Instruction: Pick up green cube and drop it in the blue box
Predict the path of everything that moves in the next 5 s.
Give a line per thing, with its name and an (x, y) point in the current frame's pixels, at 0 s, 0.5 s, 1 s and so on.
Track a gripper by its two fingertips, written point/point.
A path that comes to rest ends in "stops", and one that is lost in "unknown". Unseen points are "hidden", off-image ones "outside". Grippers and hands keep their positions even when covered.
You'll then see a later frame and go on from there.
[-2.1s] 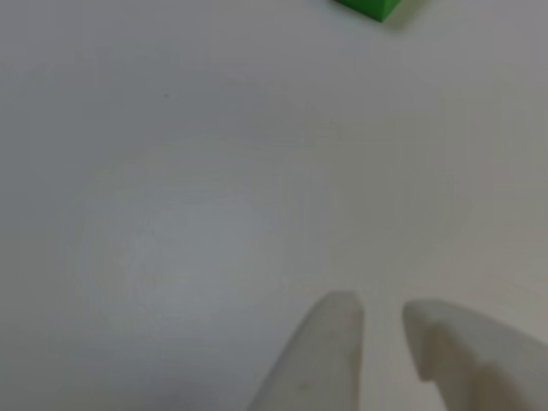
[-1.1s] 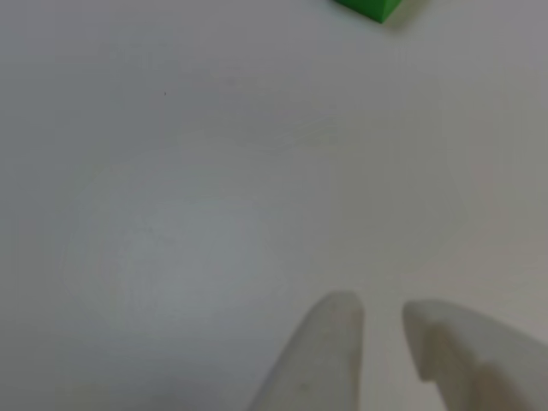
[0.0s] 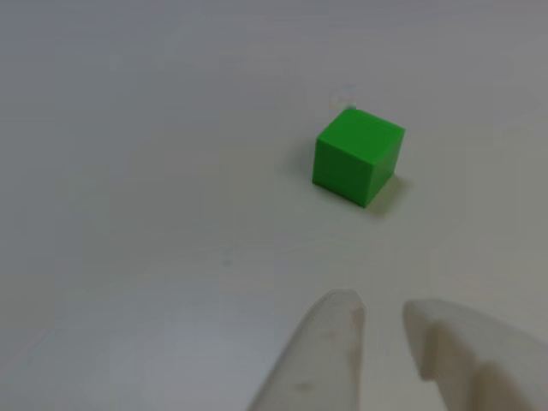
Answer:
green cube: (358, 157) (352, 233) (351, 254) (350, 276) (354, 378) (328, 349) (333, 295) (390, 301) (373, 308) (394, 316) (415, 323)
white robot gripper: (346, 295)/(413, 304) (346, 295)/(413, 304) (346, 295)/(413, 304) (346, 295)/(413, 304) (346, 295)/(413, 304) (346, 295)/(413, 304) (346, 295)/(413, 304) (346, 295)/(413, 304) (346, 295)/(546, 313) (346, 295)/(546, 316) (346, 295)/(546, 319)

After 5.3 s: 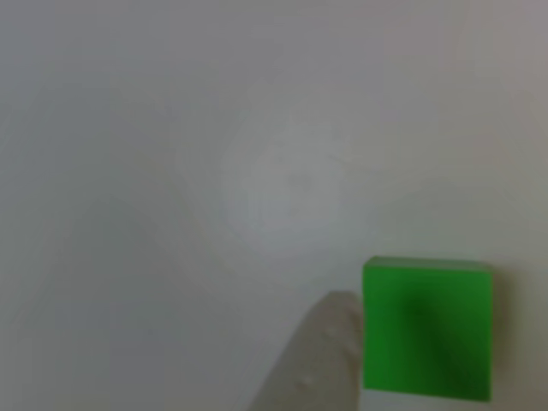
green cube: (427, 328) (476, 325) (511, 325) (528, 345) (529, 350) (530, 348) (484, 350) (458, 351) stops
white robot gripper: (346, 295)/(546, 321) (346, 295)/(546, 321) (346, 295)/(546, 321) (346, 295)/(546, 321) (346, 295)/(546, 321) (346, 295)/(546, 318) (346, 295)/(542, 309) (344, 295)/(532, 305) (343, 295)/(527, 304) stops

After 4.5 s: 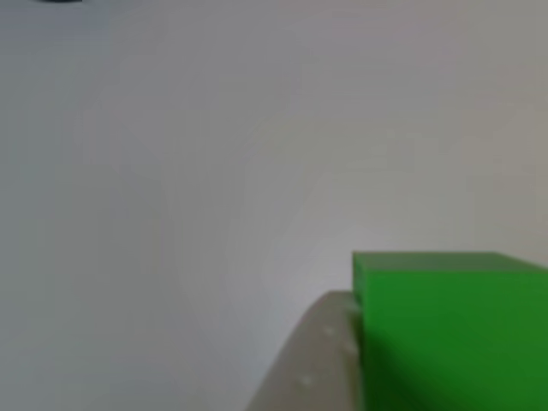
green cube: (456, 351) (456, 351) (456, 351) (456, 351) (456, 351) (456, 351) (456, 351) (456, 325) (464, 291) (419, 237) (384, 173)
white robot gripper: (343, 295)/(527, 304) (343, 295)/(527, 304) (343, 295)/(527, 304) (343, 295)/(527, 304) (343, 295)/(527, 304) (343, 295)/(527, 304) (343, 295)/(527, 304) (345, 295)/(539, 309) (346, 295)/(546, 313) stops

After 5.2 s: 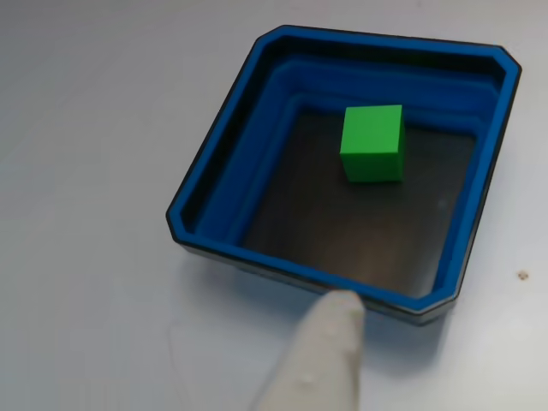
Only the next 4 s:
green cube: (372, 144) (371, 132) (364, 110) (368, 99) hidden hidden hidden hidden hidden
white robot gripper: (346, 295)/(546, 313) (346, 295)/(442, 302) (346, 295)/(427, 302) stops

